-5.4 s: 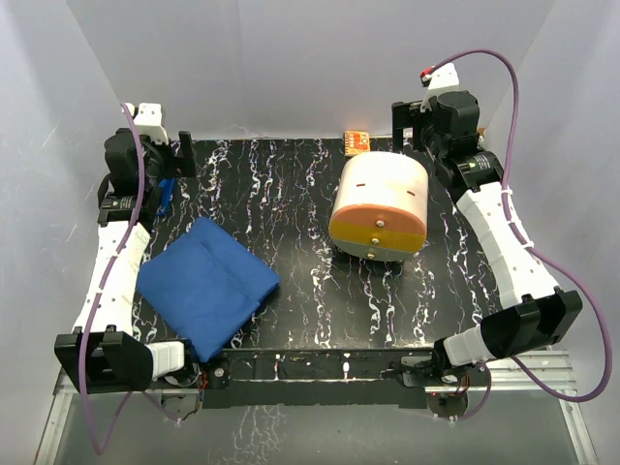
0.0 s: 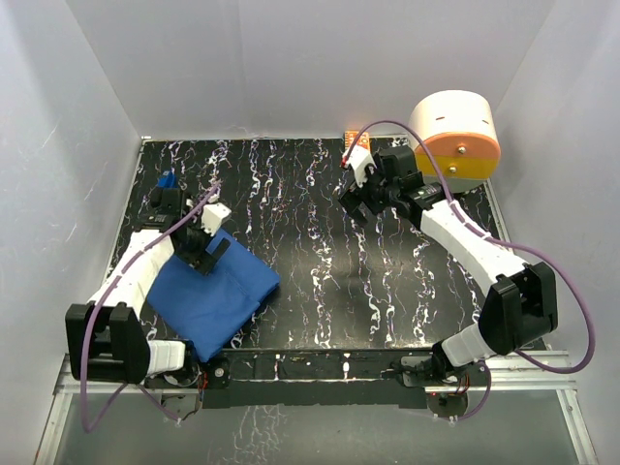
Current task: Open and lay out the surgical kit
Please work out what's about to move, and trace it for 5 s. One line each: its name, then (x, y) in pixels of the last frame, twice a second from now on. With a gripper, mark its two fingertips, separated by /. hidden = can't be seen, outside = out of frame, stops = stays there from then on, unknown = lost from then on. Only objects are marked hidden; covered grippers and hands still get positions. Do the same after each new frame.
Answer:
blue surgical drape: (207, 288) (217, 289) (269, 264) (284, 257) (291, 254) (285, 247) (271, 241) (269, 241) (265, 240) (252, 246) (233, 257)
robot's left gripper: (186, 249)/(212, 269) (210, 246)/(231, 270) (273, 225)/(291, 249) (298, 217)/(320, 237) (297, 230)/(324, 249) (286, 228)/(310, 248) (266, 221)/(285, 238) (272, 232)/(274, 234) (244, 216)/(245, 217) (153, 240)/(163, 243) (126, 253)/(165, 261)
robot's right gripper: (348, 213)/(370, 186) (353, 226)/(376, 202) (374, 217)/(404, 200) (373, 218)/(401, 202) (360, 234)/(385, 217) (361, 235)/(386, 219) (360, 236)/(386, 219) (358, 241)/(383, 225) (351, 232)/(375, 215) (322, 230)/(343, 210) (272, 268)/(284, 239)

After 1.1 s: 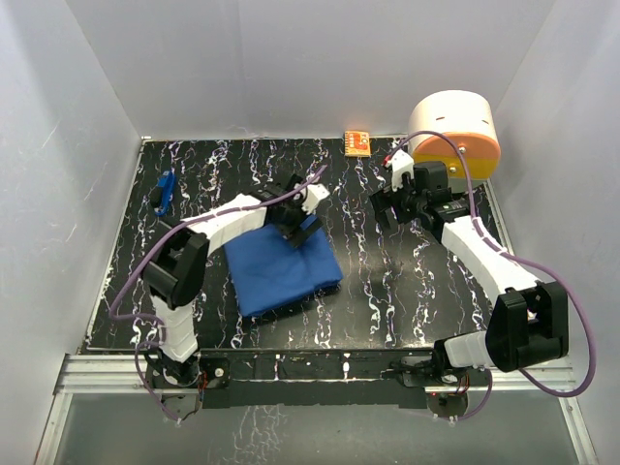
blue surgical drape: (278, 260) (285, 256) (292, 253) (282, 246) (271, 241) (268, 241) (264, 240) (249, 248) (231, 258) stops
robot's left gripper: (285, 222)/(303, 244) (298, 216)/(321, 235) (294, 232)/(321, 251) (281, 226)/(305, 246) (267, 223)/(284, 238) (272, 232)/(273, 233) (228, 211)/(230, 212) (140, 248)/(163, 254) (127, 249)/(166, 257) (140, 240)/(177, 246) (153, 235)/(187, 242)
robot's right gripper: (376, 217)/(406, 200) (368, 220)/(396, 203) (360, 237)/(385, 220) (361, 235)/(386, 219) (360, 237)/(385, 220) (358, 241)/(383, 225) (349, 232)/(372, 215) (312, 231)/(332, 210) (267, 278)/(277, 247) (263, 280)/(268, 261) (270, 259)/(272, 254)

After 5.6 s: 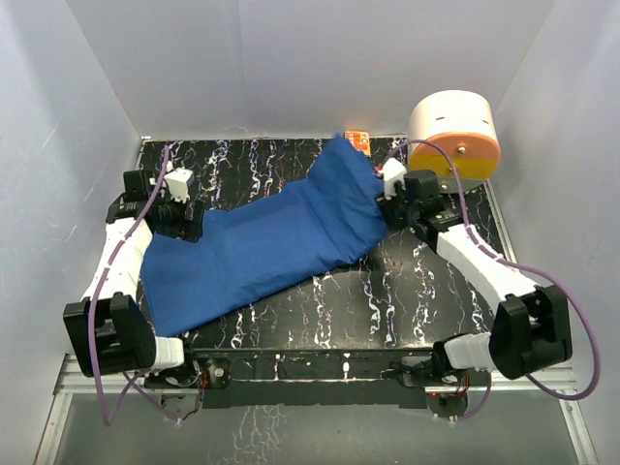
blue surgical drape: (263, 241) (271, 245) (274, 244) (282, 237) stops
robot's left gripper: (172, 224)/(203, 233) (175, 241)/(206, 251) (171, 256)/(201, 266) (176, 237)/(205, 246) (177, 221)/(204, 230) (164, 185)/(193, 191) (157, 179)/(186, 186) (142, 176)/(169, 188) (131, 168)/(155, 184) (134, 171)/(162, 187) (132, 181)/(159, 197)
robot's right gripper: (384, 216)/(394, 210) (382, 220)/(406, 208) (361, 224)/(375, 214) (376, 235)/(386, 229) (382, 242)/(396, 235) (378, 231)/(394, 222) (377, 232)/(393, 223) (376, 233)/(393, 224) stops

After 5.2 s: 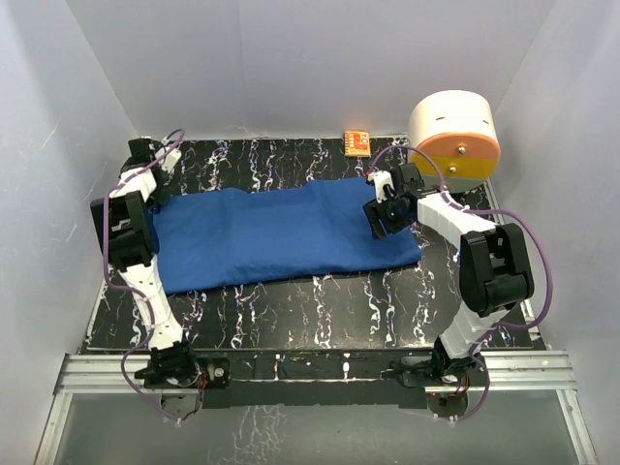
blue surgical drape: (285, 233) (285, 233) (285, 233) (285, 233) (285, 229) (284, 216) stops
robot's left gripper: (130, 182)/(157, 199) (122, 182)/(151, 196) (158, 164)/(187, 174) (177, 203)/(201, 213) (176, 188)/(200, 201) (179, 173)/(203, 185) (171, 170)/(197, 180) (163, 174)/(187, 180) (171, 177)/(186, 180) (178, 177)/(181, 178) (179, 172)/(181, 173)
robot's right gripper: (375, 237)/(391, 228) (375, 233)/(392, 224) (371, 201)/(388, 194) (371, 202)/(387, 193) (373, 202)/(388, 195) (375, 194)/(391, 187) (379, 178)/(395, 171) (382, 179)/(397, 173) (386, 180)/(395, 177) (388, 179)/(390, 178) (382, 166)/(384, 165)

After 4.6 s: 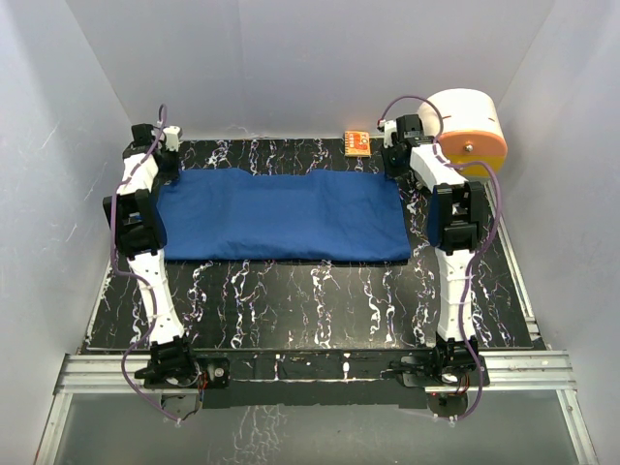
blue surgical drape: (284, 216) (283, 213) (282, 217) (282, 219) (281, 221) (281, 222) (281, 224) (281, 226) (282, 229) (283, 236) (291, 254)
robot's left gripper: (179, 177)/(181, 178) (176, 167)/(181, 168) (176, 154)/(196, 157) (262, 171)/(272, 189) (277, 188)/(280, 213) (288, 181)/(286, 214) (287, 179)/(286, 208) (288, 198)/(287, 210) (278, 218)/(278, 219) (267, 290)/(267, 293) (258, 316)/(255, 331)
robot's right gripper: (387, 178)/(389, 177) (380, 166)/(382, 165) (363, 209)/(364, 208) (362, 240)/(363, 239) (369, 241)/(370, 239) (371, 229)/(372, 227) (372, 235)/(373, 233) (376, 239)/(376, 238) (383, 248)/(384, 246) (399, 269)/(399, 267) (404, 292)/(409, 284)

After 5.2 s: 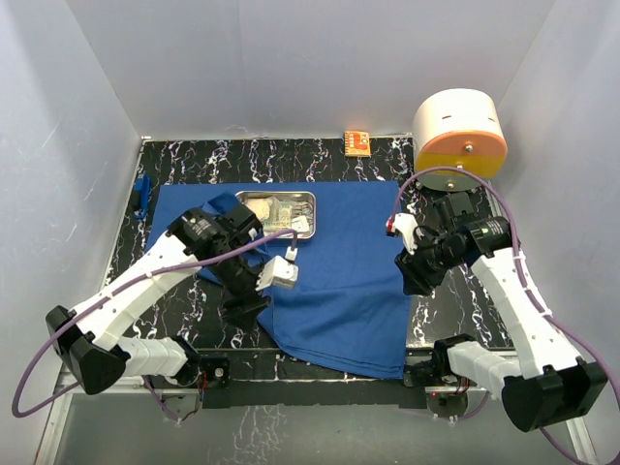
blue surgical drape: (296, 265) (296, 265) (296, 265) (296, 265) (296, 265) (296, 266) (294, 268) (285, 274) (278, 276) stops
robot's left gripper: (258, 313)/(254, 333) (277, 227)/(291, 254) (265, 206)/(284, 229) (272, 222)/(264, 253) (273, 233)/(258, 258) (257, 246)/(253, 252) (240, 260)/(239, 262) (199, 306)/(199, 309) (210, 291)/(209, 325) (223, 214)/(244, 246) (181, 190)/(209, 198)
robot's right gripper: (404, 291)/(411, 280) (391, 265)/(399, 252) (384, 249)/(393, 237) (383, 256)/(392, 244) (383, 259)/(392, 247) (383, 257)/(393, 245) (382, 259)/(392, 247) (378, 257)/(386, 245) (380, 253)/(391, 242) (379, 205)/(395, 196) (375, 205)/(391, 197)

